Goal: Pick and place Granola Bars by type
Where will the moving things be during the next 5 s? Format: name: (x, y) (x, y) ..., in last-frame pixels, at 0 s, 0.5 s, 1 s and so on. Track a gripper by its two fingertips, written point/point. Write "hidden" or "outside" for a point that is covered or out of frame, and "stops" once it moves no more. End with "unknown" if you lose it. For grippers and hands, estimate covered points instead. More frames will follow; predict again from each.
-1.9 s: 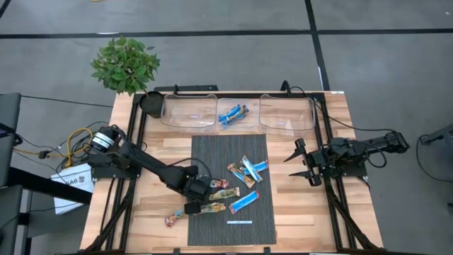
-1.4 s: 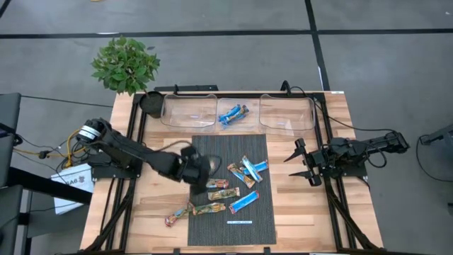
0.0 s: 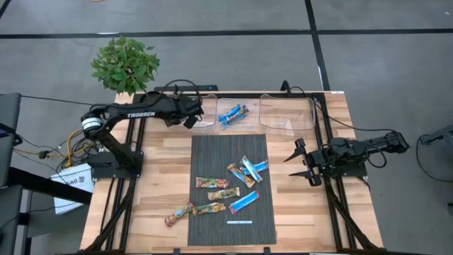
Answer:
robot's left gripper: (176, 108)/(177, 109) (177, 107)/(181, 111) (189, 108)/(194, 113) (208, 139)/(209, 146) (201, 189)/(198, 197) (202, 207)/(199, 215) (203, 210)/(201, 217) (206, 204)/(204, 216) (208, 203)/(206, 215) (206, 207)/(205, 214) (206, 209)/(206, 212)

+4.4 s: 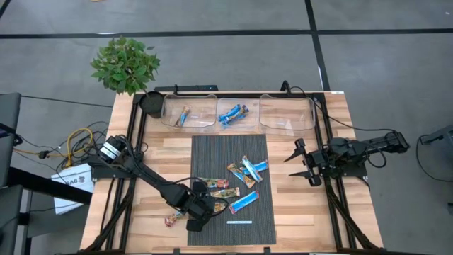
tan and green granola bar: (209, 208) (209, 209) (212, 190) (218, 157) (209, 128) hidden hidden hidden hidden hidden (189, 118)
robot's left gripper: (206, 205)/(205, 214) (206, 209)/(205, 212) (214, 190)/(214, 193) (219, 159)/(220, 162) (212, 125)/(213, 128) (191, 108)/(193, 110) (187, 114)/(189, 115) (185, 117)/(187, 118) (186, 113)/(192, 118) (202, 116)/(205, 123) (211, 155)/(210, 163)

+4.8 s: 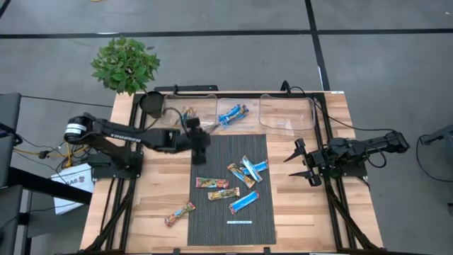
red and green granola bar: (180, 214) (180, 214) (180, 214) (180, 214) (180, 214) (181, 214) (184, 213) (194, 205) (214, 188) (230, 165) (241, 145)
robot's left gripper: (210, 135)/(211, 143) (204, 175)/(203, 183) (187, 194)/(187, 202) (178, 212)/(180, 219) (180, 210)/(182, 217) (180, 208)/(182, 215) (181, 209)/(182, 210) (198, 199)/(198, 200) (220, 179)/(221, 179) (235, 162)/(235, 162) (242, 140)/(242, 140)

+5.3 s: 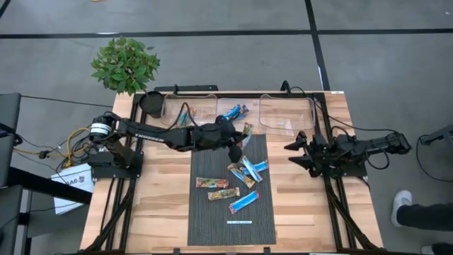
red and green granola bar: (245, 137) (252, 136) (252, 136) (252, 136) (253, 132) (254, 127) (260, 120) (274, 109) (287, 101) (290, 106) (293, 111)
robot's left gripper: (247, 135)/(247, 135) (255, 135)/(255, 135) (255, 134)/(255, 134) (256, 135)/(256, 135) (256, 134)/(256, 135) (253, 124)/(255, 131) (247, 113)/(252, 124) (238, 112)/(244, 122) (233, 117)/(237, 127) (227, 126)/(230, 136) (227, 131)/(230, 141)
robot's right gripper: (287, 158)/(283, 148) (275, 151)/(274, 140) (255, 145)/(255, 135) (248, 143)/(248, 134) (248, 139)/(248, 136) (248, 137)/(248, 135) (252, 118)/(253, 116) (271, 106)/(273, 105) (288, 110)/(290, 110) (294, 112)/(296, 113) (296, 120)/(298, 120)

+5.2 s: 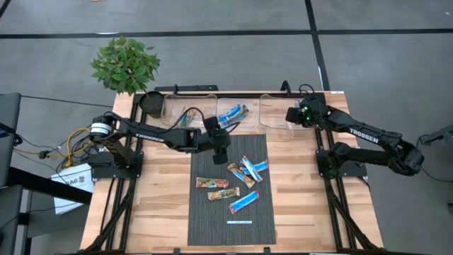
red and green granola bar: (294, 113) (290, 116) (286, 119) stops
red and green granola bar: (212, 183) (212, 183) (212, 183) (212, 183) (212, 183) (212, 183) (212, 183) (215, 181) (221, 177) (230, 162) (245, 137)
robot's left gripper: (227, 132)/(230, 143) (227, 133)/(230, 144) (227, 133)/(230, 144) (228, 144)/(229, 154) (212, 163)/(210, 173) (210, 174)/(208, 185) (208, 177)/(206, 187) (208, 179)/(207, 186) (211, 181)/(211, 182) (227, 159)/(227, 160) (237, 131)/(237, 132)
robot's right gripper: (295, 120)/(297, 120) (294, 119)/(298, 121) (288, 112)/(294, 113) (270, 110)/(274, 108) (262, 128)/(265, 123) (261, 136)/(262, 130) (260, 142)/(261, 137) (260, 142)/(261, 137) (260, 142)/(261, 137) (259, 142)/(261, 136) (258, 139)/(259, 134)

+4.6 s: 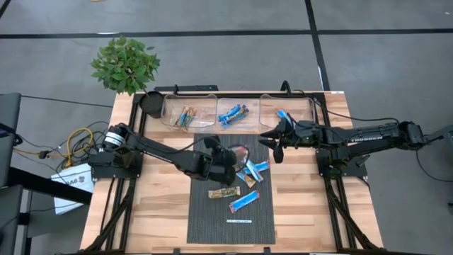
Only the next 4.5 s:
red and green granola bar: (234, 157) (248, 132) (252, 125) (251, 124) (249, 126) (248, 128) (249, 128) (249, 128) (251, 127) (254, 122)
robot's left gripper: (229, 151)/(230, 153) (241, 129)/(242, 130) (250, 129)/(251, 130) (250, 128)/(250, 129) (252, 130)/(252, 131) (249, 128)/(249, 129) (249, 128)/(250, 130) (250, 130)/(251, 132) (248, 126)/(253, 136) (238, 125)/(244, 138)
robot's right gripper: (259, 141)/(260, 136) (257, 137)/(258, 132) (257, 132)/(258, 127) (257, 128)/(259, 122) (251, 129)/(252, 123) (251, 133)/(252, 127) (251, 130)/(252, 126) (251, 129)/(251, 127) (251, 129)/(251, 127) (254, 121)/(255, 120)

